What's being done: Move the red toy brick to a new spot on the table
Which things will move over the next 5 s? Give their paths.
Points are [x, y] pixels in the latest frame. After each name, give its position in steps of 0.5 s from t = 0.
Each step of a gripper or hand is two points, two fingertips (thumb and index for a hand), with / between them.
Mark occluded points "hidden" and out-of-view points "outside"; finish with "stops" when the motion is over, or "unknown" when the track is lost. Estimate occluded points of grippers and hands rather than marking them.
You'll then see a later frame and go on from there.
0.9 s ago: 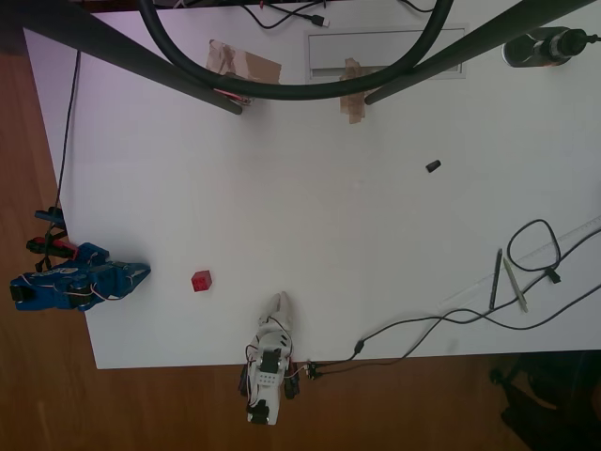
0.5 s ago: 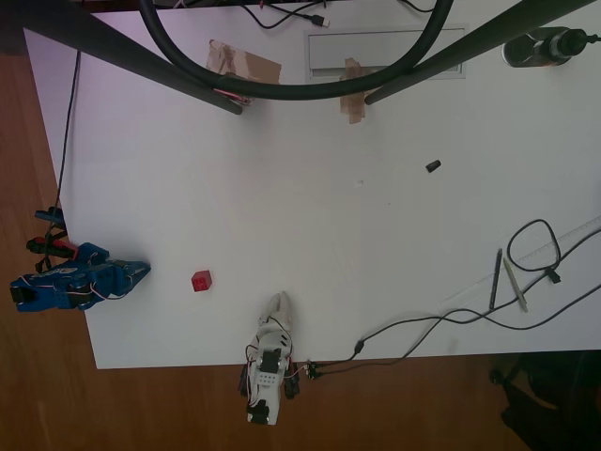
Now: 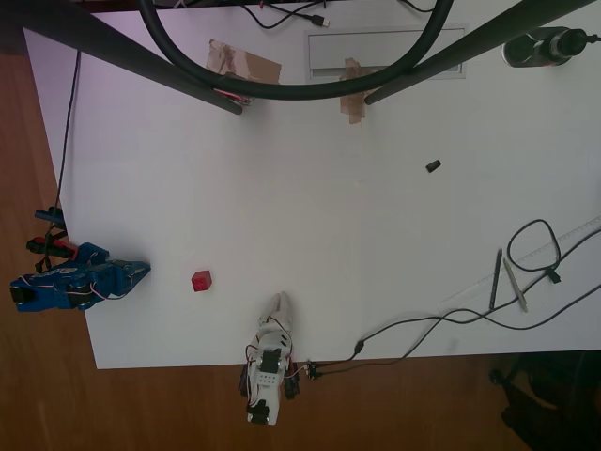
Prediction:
red toy brick: [201, 281] [201, 281] [201, 281] [201, 281] [201, 281] [201, 281] [200, 283] [174, 334] [125, 365] [122, 356] hidden
human hand: outside outside outside outside outside outside outside [45, 54]/[66, 68] [33, 58]/[54, 70] [23, 62]/[44, 70] outside
gripper: [152, 265]/[152, 265] [152, 265]/[152, 265] [152, 265]/[152, 265] [164, 274]/[164, 274] [198, 287]/[199, 274] [206, 293]/[206, 277] [207, 291]/[208, 282] [189, 349]/[195, 342] [122, 378]/[131, 374] [115, 365]/[128, 358] [150, 384]/[163, 372]

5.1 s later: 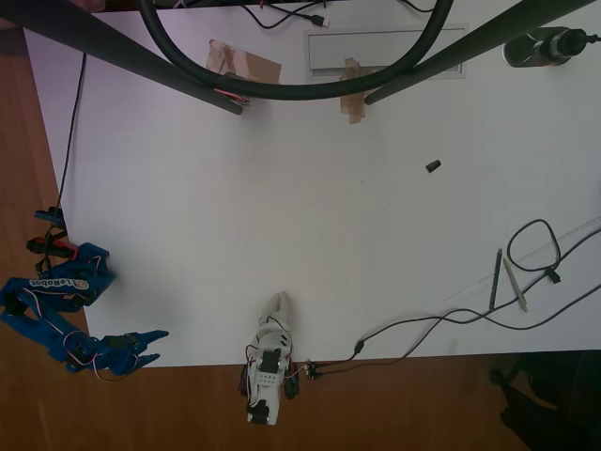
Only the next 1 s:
gripper: [161, 360]/[170, 347] [158, 270]/[158, 269] [153, 262]/[153, 262]

